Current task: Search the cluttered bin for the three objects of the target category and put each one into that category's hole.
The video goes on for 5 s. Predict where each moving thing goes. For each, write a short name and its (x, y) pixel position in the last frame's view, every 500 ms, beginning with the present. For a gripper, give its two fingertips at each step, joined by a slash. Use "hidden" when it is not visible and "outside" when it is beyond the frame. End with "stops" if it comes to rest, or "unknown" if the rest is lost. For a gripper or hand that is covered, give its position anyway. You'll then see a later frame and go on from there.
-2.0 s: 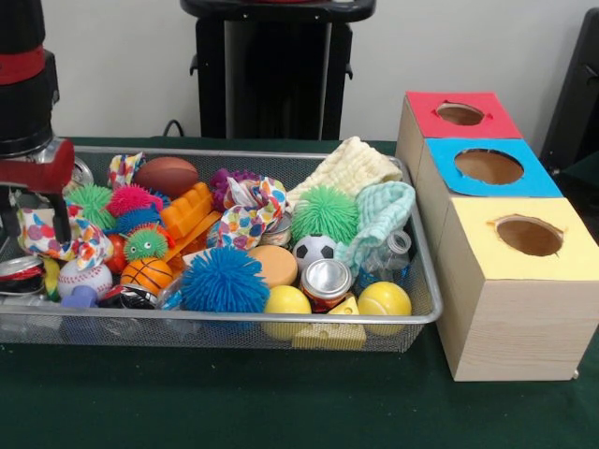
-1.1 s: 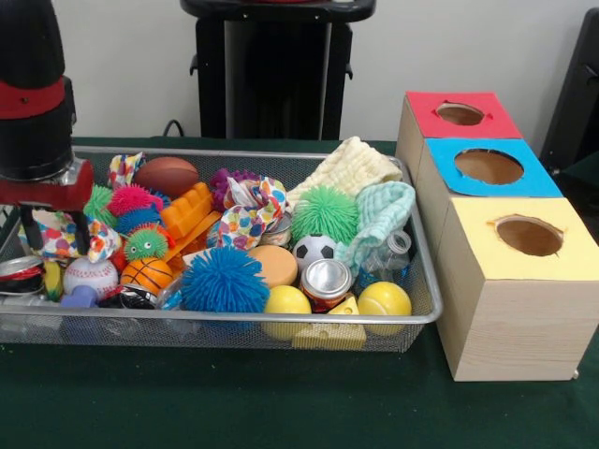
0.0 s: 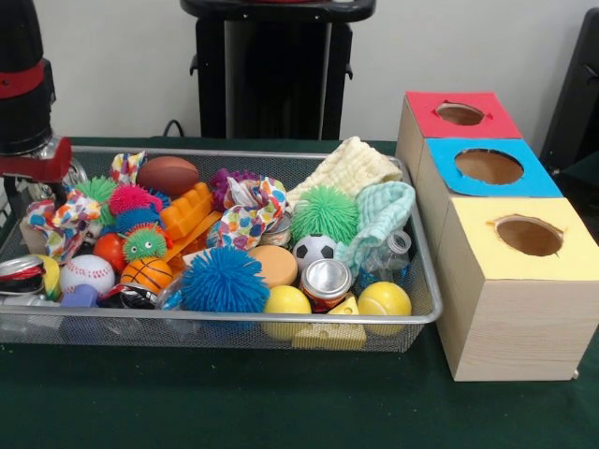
toy banana: (49, 276) (49, 276) (49, 276) (49, 278) (49, 281) (49, 282) (51, 280) (59, 257) (73, 201) (97, 145) (150, 129)
polka-dot cloth: (62, 223) (65, 223) (70, 226) (69, 235) (67, 238) (68, 239) (72, 238) (84, 224) (97, 196) (79, 190) (73, 193)
gripper: (53, 220)/(20, 217) (56, 227)/(23, 224) (67, 237)/(33, 235) (64, 269)/(30, 267) (56, 289)/(22, 286) (56, 289)/(22, 287) (56, 288)/(27, 286) (68, 275)/(46, 274) (80, 213)/(60, 212) (99, 153)/(78, 152) (163, 144)/(141, 144)

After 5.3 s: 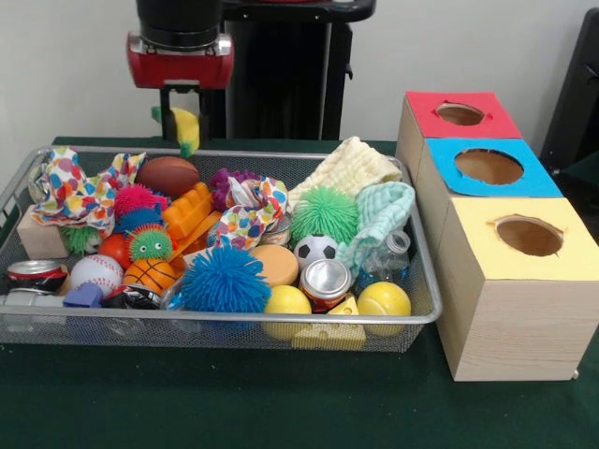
toy banana: (182, 126) (225, 130) (264, 128) (288, 120) (291, 113) (310, 125) (323, 144) (318, 197) (314, 224) stops
gripper: (192, 141)/(172, 141) (234, 142)/(216, 143) (273, 141)/(255, 142) (303, 131)/(286, 132) (297, 124)/(280, 125) (319, 133)/(302, 133) (336, 157)/(319, 157) (341, 169)/(309, 169) (337, 170)/(305, 170) (273, 155)/(238, 152) (177, 165)/(140, 159)

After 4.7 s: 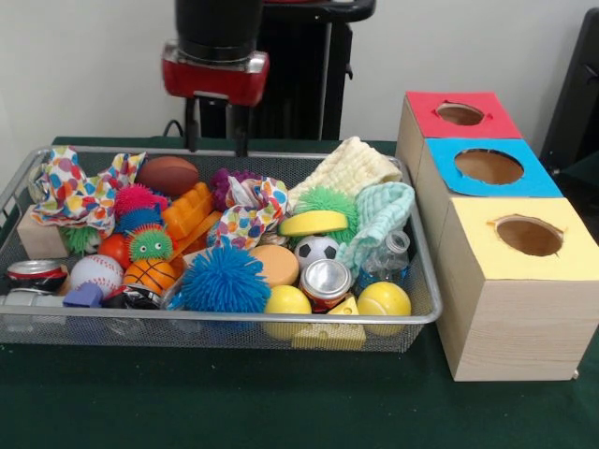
toy banana: (314, 223) (314, 223) (314, 223) (314, 223) (314, 223) (321, 223) (348, 218) (361, 214) stops
blue spiky ball with eyes: (150, 207) (150, 207) (150, 207) hidden hidden (150, 207) (150, 207) (150, 207) hidden hidden (142, 223)
polka-dot cloth: (73, 193) (73, 193) (73, 193) (73, 193) (73, 193) (75, 194) (76, 195) (76, 195) (68, 195) (54, 197) (39, 203)
polka-dot cloth: (249, 213) (249, 213) (249, 213) (249, 213) (251, 213) (271, 204) (292, 181) (291, 175) (270, 182) (253, 188) (255, 190)
multicolored spiky caterpillar toy: (143, 222) (143, 222) (143, 222) (143, 222) (146, 226) (150, 225) (151, 224) (151, 224) (141, 225) (122, 233) (105, 246)
brown toy football: (167, 176) (167, 176) (167, 176) (167, 176) hidden (167, 176) (167, 176) (167, 176) (165, 177) (167, 178) (178, 181)
gripper: (236, 154)/(200, 150) (149, 182)/(111, 176) (143, 218)/(104, 213) (159, 244)/(121, 241) (177, 268)/(142, 267) (224, 255)/(190, 254) (320, 211)/(290, 211) (327, 194)/(296, 193) (239, 210)/(208, 206) (168, 230)/(138, 225) (143, 258)/(112, 253)

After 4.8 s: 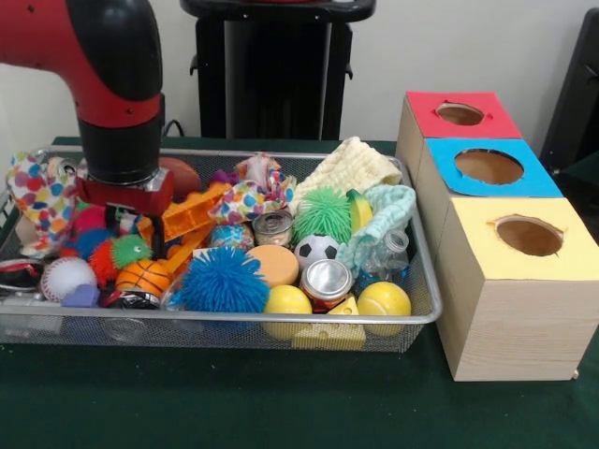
blue spiky ball with eyes: (140, 223) (147, 223) (152, 217) stops
polka-dot cloth: (41, 201) (34, 207) (34, 209) stops
polka-dot cloth: (254, 191) (259, 189) (261, 188) (275, 177) (283, 174) (273, 171) (268, 183) (266, 188) stops
orange building block: (185, 213) (192, 217) (208, 205) (223, 193) (236, 180) (225, 182) (211, 182) (205, 182) stops
multicolored spiky caterpillar toy: (105, 245) (105, 248) (121, 245) (130, 246) stops
brown toy football: (174, 180) (187, 183) hidden (192, 190) stops
gripper: (150, 250)/(119, 245) (142, 266)/(110, 262) (184, 253)/(151, 250) (238, 215)/(206, 212) (264, 201)/(232, 198) (229, 202)/(198, 197) (150, 221)/(119, 214) (118, 236)/(87, 228) (119, 227)/(87, 220) (94, 177)/(60, 169) (107, 167)/(74, 159)

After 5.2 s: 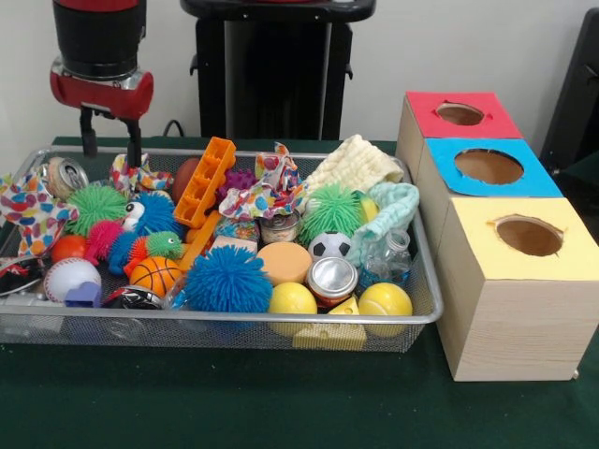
blue spiky ball with eyes: (153, 216) (153, 216) (153, 216) (153, 218) (152, 220) (149, 220) (147, 219) (145, 218) (140, 213) (128, 200) (132, 189)
polka-dot cloth: (138, 176) (138, 176) (138, 176) (139, 179) (141, 186) (137, 193) (131, 195) hidden (122, 187) (108, 172) (106, 169)
gripper: (122, 164)/(90, 157) (150, 159)/(119, 154) (168, 180)/(137, 176) (184, 196)/(155, 193) (181, 217)/(151, 214) (168, 227)/(139, 224) (157, 228)/(128, 224) (150, 228)/(129, 225) (133, 219)/(133, 219) (118, 188)/(118, 188) (130, 176)/(129, 176)

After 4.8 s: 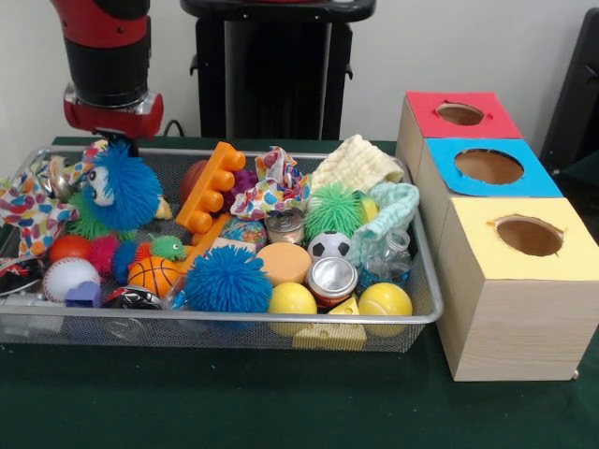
blue spiky ball with eyes: (123, 190) (155, 187) (203, 183) (300, 174) (319, 174) (277, 207) (287, 245) stops
polka-dot cloth: (99, 166) (123, 174) (166, 181) (246, 180) (261, 180) (248, 167) (234, 174) (205, 195) (193, 198) stops
gripper: (120, 177)/(120, 177) (146, 175)/(146, 175) (195, 171)/(195, 171) (284, 162)/(284, 162) (313, 163)/(313, 163) (272, 173)/(256, 173) (260, 171)/(227, 169) (249, 161)/(215, 157) (179, 115)/(144, 108) (97, 113)/(63, 104) (81, 138)/(49, 129)

